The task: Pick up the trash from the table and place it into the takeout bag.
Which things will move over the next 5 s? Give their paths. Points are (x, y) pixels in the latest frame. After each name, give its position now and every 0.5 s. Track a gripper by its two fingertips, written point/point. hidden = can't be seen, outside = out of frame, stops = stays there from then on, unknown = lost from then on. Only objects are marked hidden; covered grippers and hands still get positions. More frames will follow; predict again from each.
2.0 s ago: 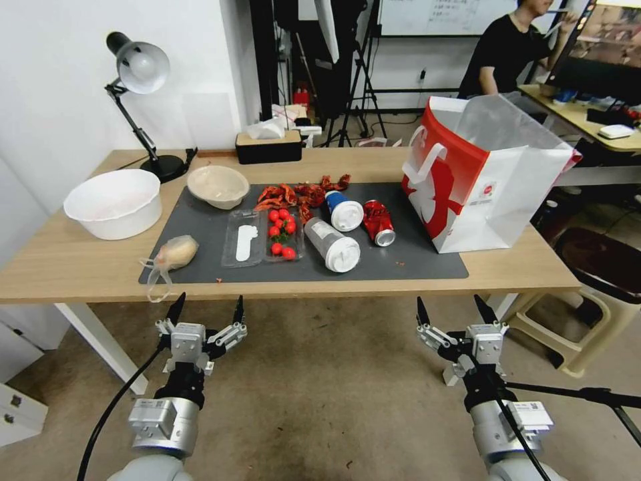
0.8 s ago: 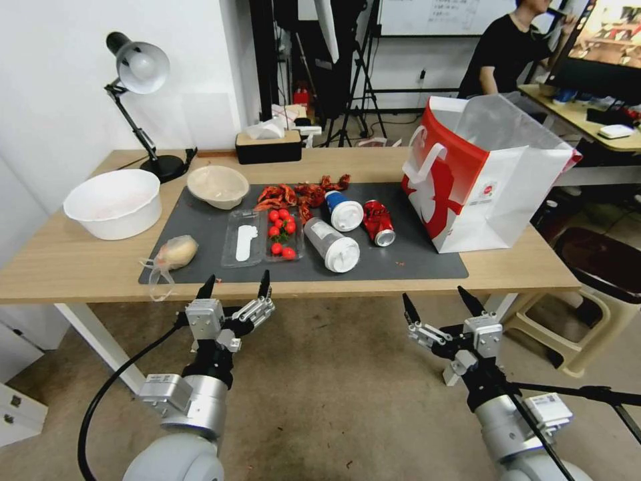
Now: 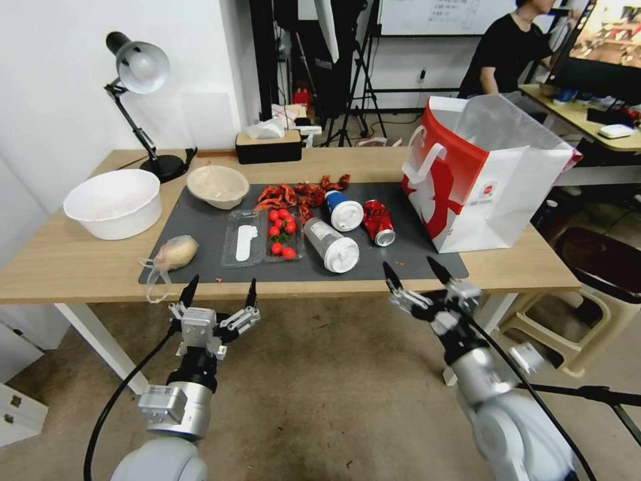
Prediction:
grey and white lidded cup: (332, 244) (332, 244) (332, 244) (334, 237) (369, 192) (520, 89) hidden hidden hidden hidden hidden
robot's left gripper: (199, 277)/(253, 280) (197, 283)/(252, 285) (193, 288)/(247, 289) (191, 288)/(245, 288) (190, 287)/(244, 287) (191, 286)/(246, 286) (193, 285)/(248, 286) (193, 285)/(248, 286) (195, 287)/(249, 287) (198, 291)/(251, 292) (199, 294)/(251, 296)
robot's right gripper: (435, 268)/(391, 273) (378, 228)/(340, 236) (358, 238)/(322, 246) (354, 247)/(323, 253) (374, 208)/(346, 216) (561, 105)/(519, 105) (576, 114)/(526, 108) (565, 111)/(513, 105) (517, 149)/(464, 157) (495, 246)/(445, 252) (481, 300)/(433, 307)

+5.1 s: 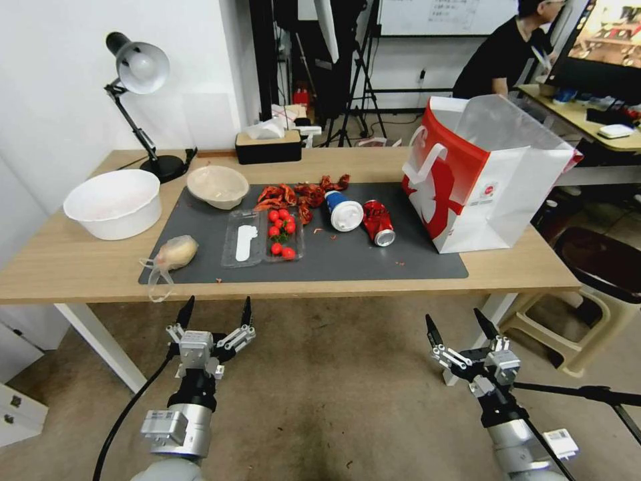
robot's right gripper: (478, 308)/(431, 314) (461, 260)/(414, 265) (409, 225)/(369, 227) (396, 226)/(361, 226) (393, 230)/(373, 230) (411, 192)/(388, 198) (457, 141)/(427, 149) (559, 100)/(515, 98) (551, 107)/(494, 106) (494, 145)/(439, 157) (454, 257)/(406, 267)

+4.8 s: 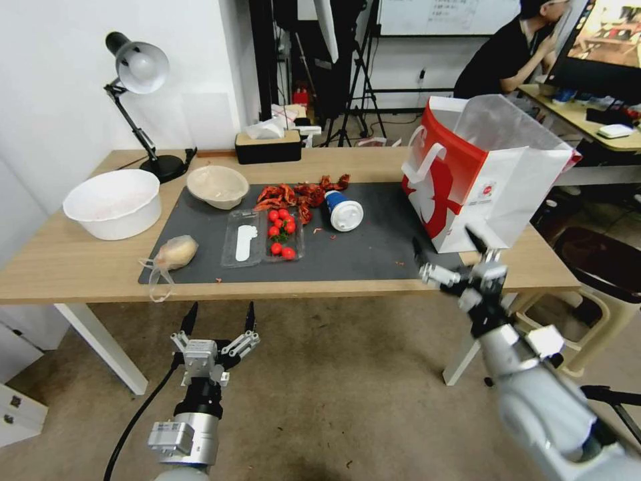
blue cup with white lid: (344, 210) (344, 210) (344, 210) (344, 210) (344, 210) (344, 210) (351, 201) (381, 161) (437, 120) (493, 103) (491, 115)
robot's right gripper: (464, 230)/(414, 242) (445, 283)/(398, 291) (437, 307)/(391, 315) (412, 225)/(370, 231) (379, 191)/(340, 196) (365, 206)/(329, 209) (360, 212)/(328, 215) (368, 201)/(344, 205) (468, 101)/(433, 108) (514, 119)/(480, 117) (525, 118)/(472, 113)

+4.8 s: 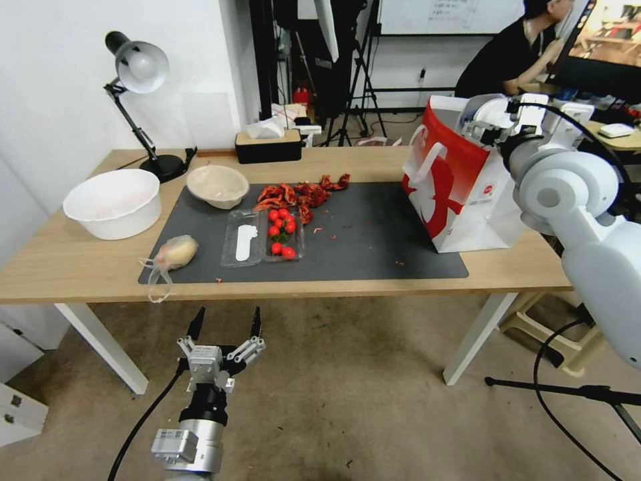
robot's left gripper: (206, 310)/(258, 309) (206, 309)/(258, 309) (205, 307)/(257, 307) (204, 309)/(256, 308) (203, 309)/(255, 308) (184, 282)/(235, 280) (139, 231)/(191, 238) (168, 228)/(204, 253) (167, 239)/(201, 263) (164, 243)/(193, 262) (176, 250)/(187, 257)
robot's right gripper: (518, 122)/(469, 116) (517, 112)/(465, 108) (495, 135)/(442, 142) (487, 246)/(438, 254) (466, 314)/(420, 319) (459, 317)/(414, 321) (442, 293)/(398, 301) (439, 295)/(395, 303) stops

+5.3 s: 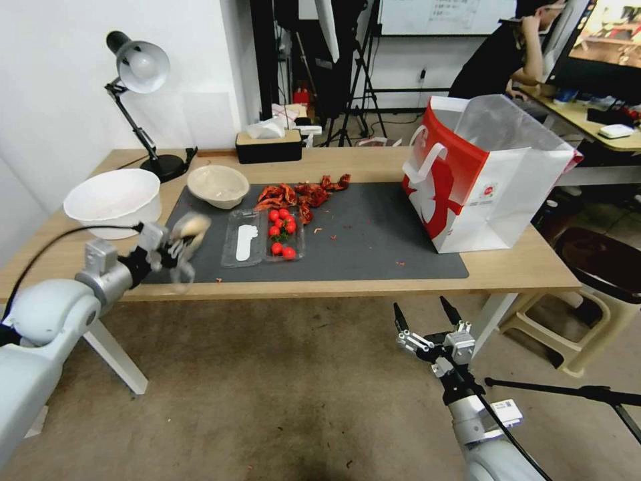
bun in plastic bag: (187, 238) (242, 194) (318, 138) (398, 105) (431, 107) (452, 116) (469, 123) hidden hidden hidden hidden
robot's left gripper: (199, 223)/(201, 224) (257, 185)/(257, 186) (329, 135)/(330, 136) (416, 95)/(417, 97) (442, 89)/(443, 90) (511, 68)/(513, 69) (474, 124)/(475, 126) (476, 103)/(488, 124) (476, 76)/(505, 111) (485, 63)/(520, 97) (373, 62)/(419, 75)
robot's right gripper: (440, 298)/(396, 305) (435, 302)/(391, 310) (440, 309)/(395, 316) (440, 309)/(396, 315) (443, 308)/(398, 314) (448, 315)/(403, 320) (451, 323)/(406, 328) (450, 323)/(404, 329) (447, 321)/(402, 327) stops

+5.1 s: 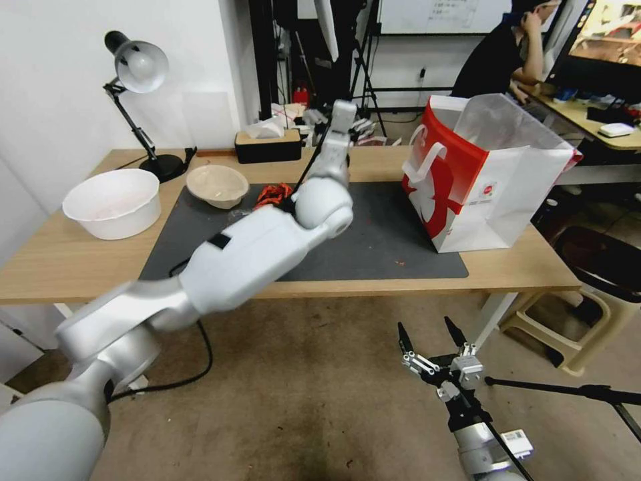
robot's left gripper: (332, 88)/(378, 96) (263, 153)/(308, 158) (193, 197)/(241, 198) (169, 248)/(219, 245) (163, 289)/(213, 285) (160, 295)/(209, 291) (181, 248)/(220, 236) (207, 212)/(233, 191) (214, 204)/(235, 179) (212, 208)/(230, 186) (213, 199)/(219, 191)

